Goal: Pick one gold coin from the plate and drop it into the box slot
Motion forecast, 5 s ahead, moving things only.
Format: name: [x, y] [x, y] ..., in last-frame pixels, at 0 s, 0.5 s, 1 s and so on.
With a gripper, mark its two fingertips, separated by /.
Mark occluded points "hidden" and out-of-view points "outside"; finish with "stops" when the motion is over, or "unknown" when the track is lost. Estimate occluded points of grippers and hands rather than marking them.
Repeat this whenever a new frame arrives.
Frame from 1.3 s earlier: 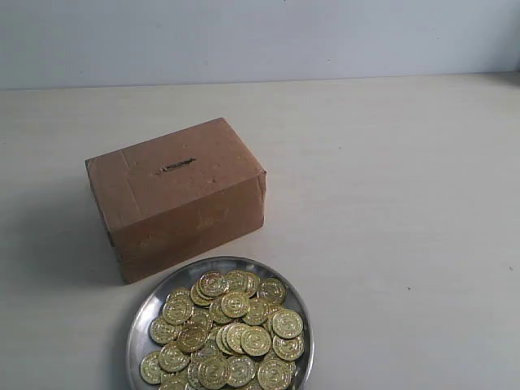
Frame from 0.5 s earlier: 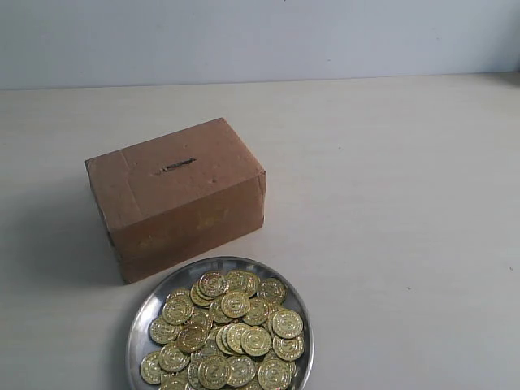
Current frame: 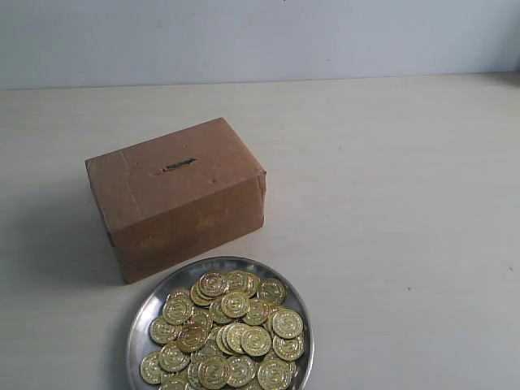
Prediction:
robot's right gripper: outside [398, 44]/[399, 44] [284, 197]/[284, 197] [241, 312]/[242, 304] outside/[218, 341] outside/[215, 345] outside/[212, 343] outside/[213, 346] outside/[212, 348] outside/[209, 347] outside/[209, 349]

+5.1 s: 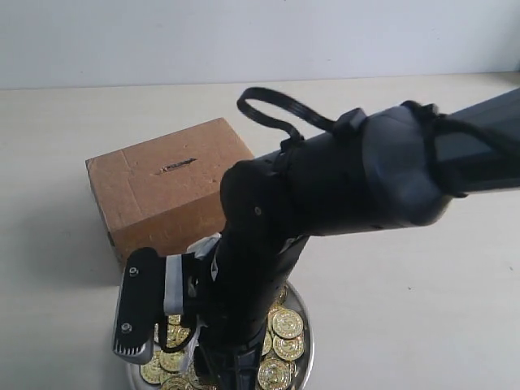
robot's left gripper: outside outside outside outside [74, 273]/[91, 240] [100, 292]/[110, 263] [140, 292]/[154, 266] [152, 280]/[162, 262] [152, 275]/[164, 255] [166, 271]/[181, 254] [172, 281]/[186, 265]
robot's right gripper: [208, 384]/[206, 342] [195, 355]/[193, 308] [196, 352]/[194, 304] [199, 356]/[196, 308] [194, 350]/[192, 302] [174, 322]/[176, 275] [172, 318]/[174, 272] [167, 310]/[170, 264] [163, 303]/[167, 258] [175, 301]/[178, 257] [161, 298]/[166, 253]

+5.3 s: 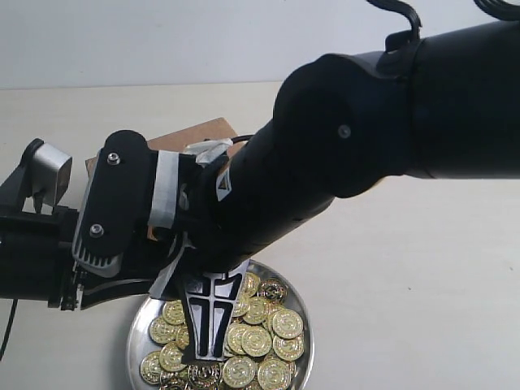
gold coin: hidden hidden [158, 163] [163, 152] [169, 149] [172, 151] hidden hidden hidden hidden hidden
robot's left gripper: [172, 280]/[186, 264] [177, 271]/[178, 271] [164, 178]/[164, 178] [162, 131]/[163, 132] [173, 158]/[174, 159] [179, 154]/[180, 155] [182, 164]/[183, 165] [175, 151]/[190, 171] outside outside outside
robot's right gripper: [161, 297]/[166, 252] [159, 296]/[165, 251] [231, 266]/[279, 176] [297, 249]/[357, 149] [301, 253]/[362, 152] [301, 253]/[363, 152] [299, 258]/[361, 156] [299, 258]/[361, 157] [185, 143]/[260, 35] [178, 172]/[245, 66] outside

